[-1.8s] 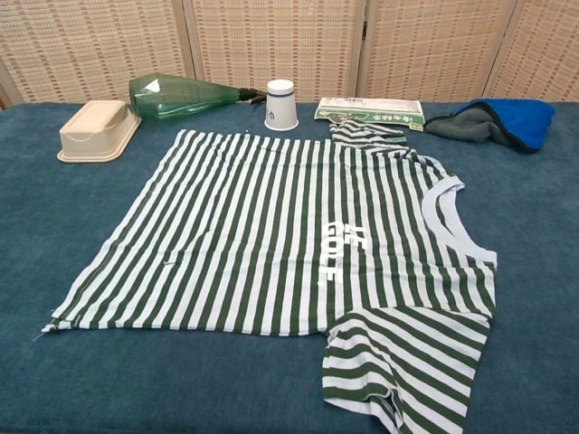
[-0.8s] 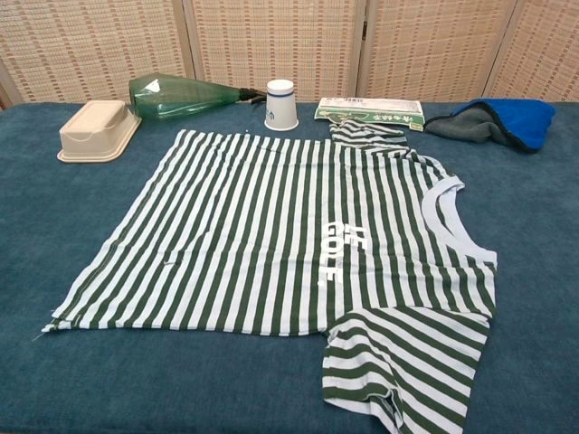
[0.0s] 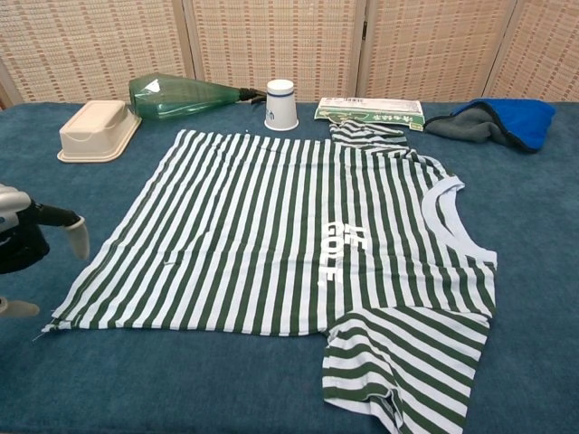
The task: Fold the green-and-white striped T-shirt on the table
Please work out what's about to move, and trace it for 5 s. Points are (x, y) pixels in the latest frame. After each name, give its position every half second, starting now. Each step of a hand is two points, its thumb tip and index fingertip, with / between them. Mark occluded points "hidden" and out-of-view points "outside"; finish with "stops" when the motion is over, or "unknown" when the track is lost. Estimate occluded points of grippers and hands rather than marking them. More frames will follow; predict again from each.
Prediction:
left robot hand: (37, 310)/(83, 257) (56, 327)/(99, 277) (69, 331)/(110, 283) (80, 317)/(115, 278) (92, 293)/(117, 272) (99, 273)/(119, 266) (101, 263)/(118, 263) (99, 267)/(115, 266) stops
right robot hand: outside outside outside outside outside outside outside (555, 278)/(539, 231) (509, 325)/(485, 289) (478, 323)/(459, 296) (467, 320)/(457, 304)

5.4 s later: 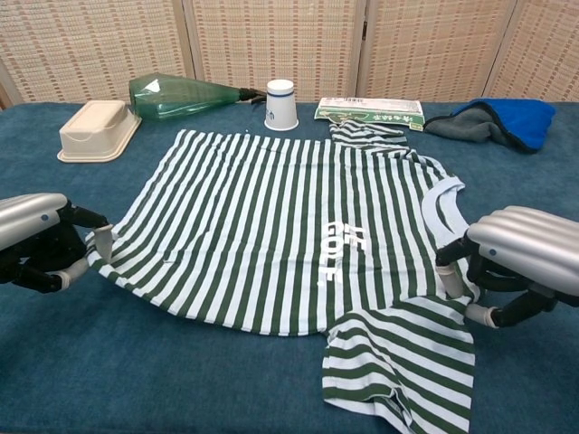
green-and-white striped T-shirt: (297, 247) (298, 261) (299, 290) (298, 309) (295, 327) (296, 329) (300, 311) (302, 292) (299, 280) (297, 273) (295, 267)
left robot hand: (91, 260)/(107, 261) (54, 262)/(71, 263) (0, 297)/(17, 292) outside outside outside outside (72, 253)/(85, 254) (99, 232)/(109, 231) (112, 221)/(121, 219) (122, 213)/(130, 209)
right robot hand: (462, 309)/(456, 296) (502, 322)/(493, 306) (565, 349)/(554, 334) (577, 373)/(577, 356) outside outside (564, 336)/(560, 319) (519, 266)/(511, 251) (483, 237)/(479, 222) (467, 225)/(465, 211) (458, 220)/(456, 206)

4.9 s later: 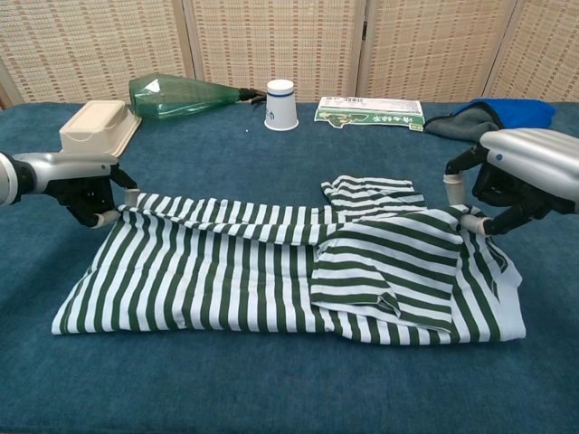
left robot hand: (121, 213)/(129, 210) (125, 211)/(132, 206) (128, 211)/(135, 207) (129, 211)/(135, 207) (124, 211)/(139, 185) (109, 206)/(138, 142) (93, 197)/(120, 131) (76, 197)/(102, 127) (62, 203)/(89, 131) (56, 204)/(83, 133) (51, 203)/(77, 131)
right robot hand: (460, 220)/(457, 206) (452, 219)/(451, 205) (455, 223)/(453, 210) (457, 222)/(455, 209) (459, 220)/(449, 189) (471, 219)/(444, 147) (475, 221)/(442, 147) (466, 276)/(434, 223) (458, 316)/(430, 279) (446, 304)/(428, 279) (433, 274)/(429, 266)

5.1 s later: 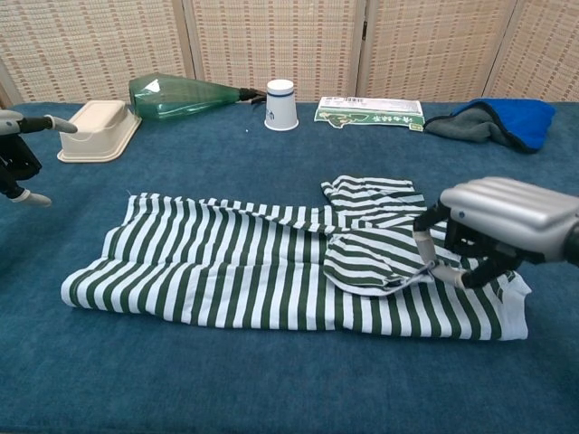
left robot hand: (50, 203)/(76, 130) (37, 201)/(64, 125) (31, 209)/(58, 134) (28, 217)/(56, 142) (26, 225)/(55, 151) (22, 231)/(50, 157) (22, 234)/(50, 161) (21, 236)/(49, 163) (18, 238)/(48, 165) (16, 237)/(46, 164) (17, 234)/(47, 160)
right robot hand: (431, 269)/(430, 263) (425, 158)/(426, 150) (412, 145)/(409, 133) (401, 144)/(383, 119) (385, 170)/(366, 148) (381, 182)/(362, 164) (378, 189)/(361, 174) (376, 187)/(366, 177) (375, 185)/(370, 177) (376, 180)/(372, 174) (378, 175)/(373, 169)

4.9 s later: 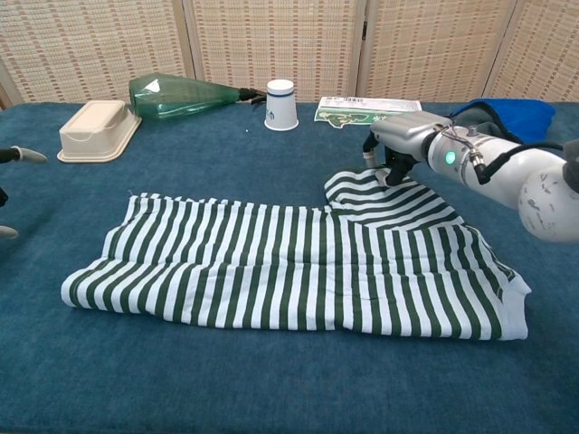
left robot hand: (16, 234)/(46, 160) (19, 233)/(48, 158) (18, 236)/(49, 160) (16, 237)/(47, 162) (17, 236)/(48, 161) (15, 238)/(48, 163) (10, 241)/(43, 166) (15, 242)/(48, 166) (22, 232)/(58, 160) (53, 224)/(97, 180) (88, 234)/(129, 200)
right robot hand: (376, 175)/(372, 168) (382, 178)/(379, 170) (402, 211)/(391, 200) (410, 240)/(382, 224) (404, 224)/(366, 204) (388, 166)/(370, 174) (365, 203)/(350, 208) (377, 219)/(362, 225) (416, 175)/(395, 175) (495, 154)/(469, 130) (526, 161)/(499, 136)

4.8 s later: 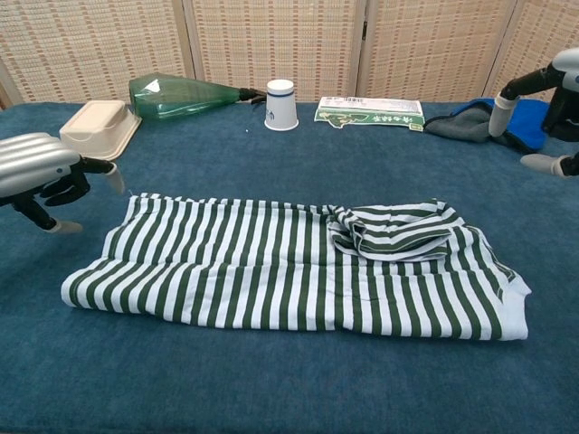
green-and-white striped T-shirt: (295, 267) (295, 267) (295, 267) (295, 267) (295, 267) (296, 267) (297, 266) (299, 266) (303, 263) (333, 259) (351, 258)
left robot hand: (81, 228)/(121, 193) (100, 242)/(140, 211) (108, 246)/(155, 213) (111, 243)/(152, 214) (111, 244)/(145, 218) (117, 244)/(152, 220) (123, 240)/(141, 226) (133, 239)/(144, 228) (151, 220)/(163, 206) (215, 179)/(233, 164) (263, 151)/(280, 142)
right robot hand: (522, 160)/(495, 135) (533, 163)/(505, 137) (536, 165)/(510, 139) (536, 167)/(510, 141) (536, 168)/(509, 143) (543, 167)/(517, 142) (544, 166)/(518, 140) (545, 164)/(519, 137) (559, 150)/(533, 123) (577, 131)/(573, 101) outside

